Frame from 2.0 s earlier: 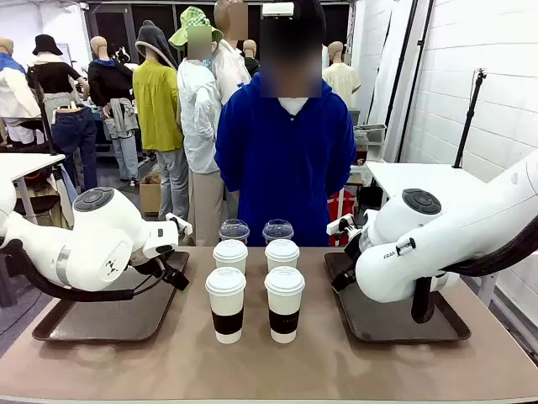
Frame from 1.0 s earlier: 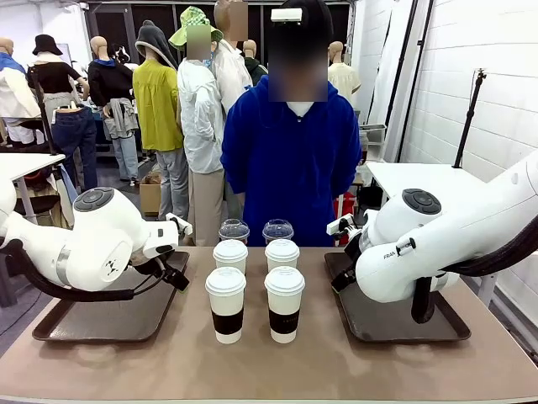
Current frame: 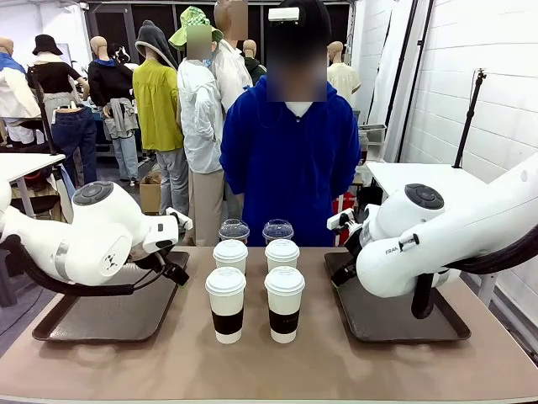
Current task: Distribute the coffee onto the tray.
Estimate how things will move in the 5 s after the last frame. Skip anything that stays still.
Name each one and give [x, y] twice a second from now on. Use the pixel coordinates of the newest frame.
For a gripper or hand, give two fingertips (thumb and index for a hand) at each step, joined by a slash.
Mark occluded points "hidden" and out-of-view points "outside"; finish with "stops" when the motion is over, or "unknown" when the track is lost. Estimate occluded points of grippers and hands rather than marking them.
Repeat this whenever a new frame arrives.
hand on the left: outside outside outside outside outside outside outside [212, 225]/[204, 228] [221, 194]/[212, 198] [294, 236]/[289, 247] [291, 241]/[292, 256]
robot's left gripper: [188, 288]/[165, 273] [190, 263]/[166, 245] [187, 253]/[163, 235] [188, 252]/[166, 234] [191, 246]/[177, 226] [193, 235]/[180, 217] stops
robot's right gripper: [358, 269]/[334, 284] [362, 239]/[338, 255] [364, 229]/[342, 246] [364, 227]/[343, 243] [365, 215]/[352, 232] [361, 211]/[350, 229] stops

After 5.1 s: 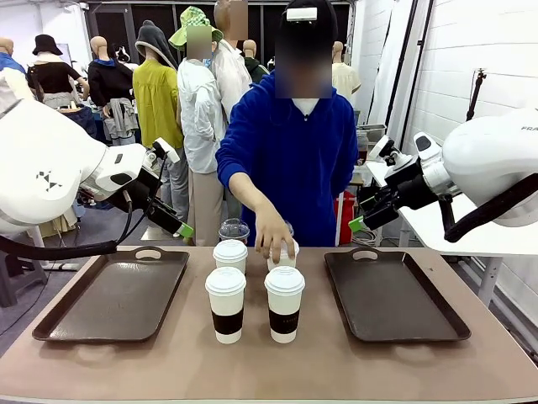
white lidded paper cup with black sleeve: [282, 272] [267, 193] [217, 188] [158, 202] [122, 226] [101, 258] [97, 264] stops
hand on the left: [291, 242]/[293, 258] [273, 160]/[260, 174] [224, 156]/[207, 165] [167, 171]/[149, 177] [134, 198]/[112, 201] [117, 233]/[89, 234] [130, 225]/[108, 223] [167, 229]/[153, 231] [189, 235]/[180, 239] [208, 242]/[200, 244] [222, 245]/[217, 251]
robot's right gripper: [361, 208]/[350, 225] [362, 208]/[350, 225] [363, 194]/[354, 209] [360, 203]/[359, 216] [352, 209]/[354, 223] [352, 210]/[354, 224] [347, 214]/[350, 228] [336, 226]/[340, 240] [323, 233]/[325, 245] [320, 237]/[322, 249] [320, 237]/[322, 249]

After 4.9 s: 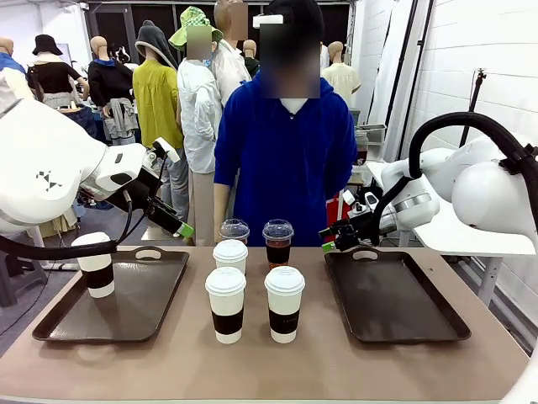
white lidded paper cup with black sleeve: [226, 304] [226, 304] [226, 304] [226, 304] [226, 304] [226, 304] [199, 272] [162, 227] [126, 236] [111, 243] [112, 244]
clear dome-lidded iced coffee cup: [278, 247] [278, 247] [278, 247] [278, 247] [278, 247] [278, 247] [278, 247] [278, 247] [282, 238] [298, 226] [326, 226]
hand on the left: [224, 244]/[219, 250] [214, 250]/[209, 256] [212, 240]/[205, 248] [205, 224]/[190, 233] [239, 260]/[215, 273] [244, 269]/[224, 289] [215, 237]/[193, 247] [177, 200]/[157, 203] [136, 213]/[111, 215] [144, 222]/[121, 223] [194, 231]/[181, 236]
robot's right gripper: [320, 237]/[322, 249] [313, 242]/[315, 253] [300, 246]/[302, 257] [293, 246]/[295, 257] [286, 244]/[288, 256] [280, 245]/[283, 256] [274, 247]/[278, 258] [273, 248]/[276, 258] [274, 242]/[278, 251] [293, 222]/[299, 230] [324, 220]/[332, 228]

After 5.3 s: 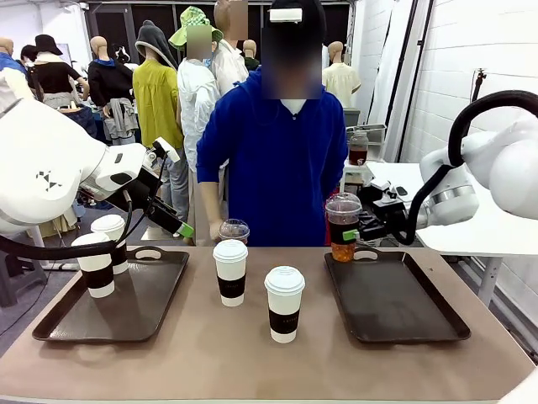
white lidded paper cup with black sleeve: [284, 303] [284, 303] [284, 303] [284, 303] [284, 303] [284, 303] [284, 303] [281, 285] [254, 207] [170, 191] [91, 246]
clear dome-lidded iced coffee cup: [343, 226] [344, 229] [346, 231] [362, 242] [372, 262] [376, 275] [379, 283] stops
hand on the left: [224, 237]/[217, 243] [231, 247]/[226, 254] [233, 248]/[228, 255] [230, 244]/[225, 251] [216, 235]/[210, 242] [235, 226]/[224, 233] [266, 235]/[254, 250] [292, 247]/[284, 272] [261, 170]/[245, 180] [186, 157]/[164, 161] [115, 208]/[91, 211]
robot's right gripper: [335, 228]/[342, 237] [335, 230]/[342, 239] [337, 231]/[344, 240] [354, 243]/[361, 254] [363, 263]/[372, 275] [368, 277]/[378, 291] [368, 280]/[378, 295] [369, 278]/[381, 296] [370, 278]/[382, 295] [383, 278]/[395, 294] [399, 275]/[410, 292]

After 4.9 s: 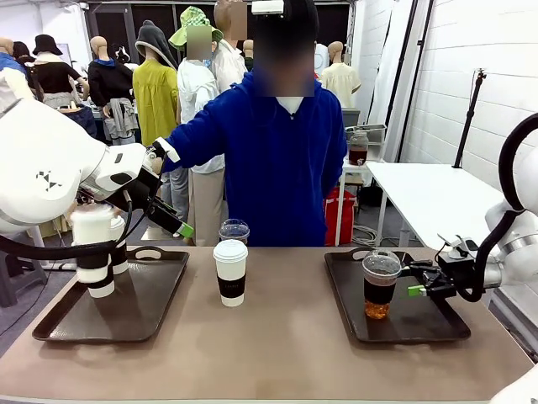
white lidded paper cup with black sleeve: [92, 242] [83, 263] [74, 283] [71, 291] stops
hand on the left: [111, 208]/[86, 210] [133, 207]/[112, 211] [156, 206]/[138, 213] [199, 220]/[187, 227] [234, 241]/[227, 248] [236, 251]/[229, 258] [235, 250]/[229, 257] [227, 246]/[222, 254] [218, 243]/[213, 251] stops
hand on the right: outside outside outside outside outside outside outside outside [307, 235]/[310, 242] [326, 234]/[332, 242] [328, 201]/[333, 208]
robot's right gripper: [397, 276]/[408, 292] [400, 275]/[410, 291] [399, 276]/[410, 291] [401, 269]/[412, 284] [396, 248]/[404, 263] [380, 238]/[385, 250] [366, 240]/[371, 251] [365, 241]/[370, 252] [366, 241]/[370, 252] [351, 234]/[353, 245] [332, 235]/[334, 245]

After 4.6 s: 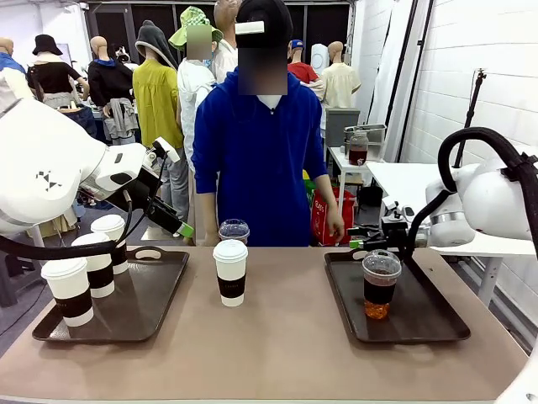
white lidded paper cup with black sleeve: [231, 272] [231, 272] [231, 272] [231, 272] [231, 272] [231, 264] [225, 222] [204, 181] [177, 207] [158, 231] [150, 246]
hand on the left: [216, 242]/[211, 251] [218, 242]/[213, 250] [220, 241]/[215, 249] [220, 238]/[215, 247] [219, 237]/[215, 245] [216, 232]/[212, 241] [209, 203]/[203, 213] [203, 160]/[188, 171] [186, 188]/[168, 188] [171, 210]/[149, 208] [184, 221]/[160, 221]
hand on the right: [330, 234]/[337, 242] [327, 193]/[332, 199] [324, 152]/[328, 157] [267, 201]/[270, 215] [221, 240]/[224, 262] [222, 231]/[225, 253] [220, 189]/[218, 205] [215, 160]/[211, 174] [270, 219]/[276, 229] [305, 244]/[312, 251] [323, 244]/[327, 250]
robot's right gripper: [347, 234]/[349, 244] [329, 235]/[330, 245] [311, 236]/[312, 246] [293, 233]/[294, 243] [276, 237]/[277, 247] [284, 232]/[285, 242] [312, 233]/[316, 243] [322, 234]/[326, 243] stops

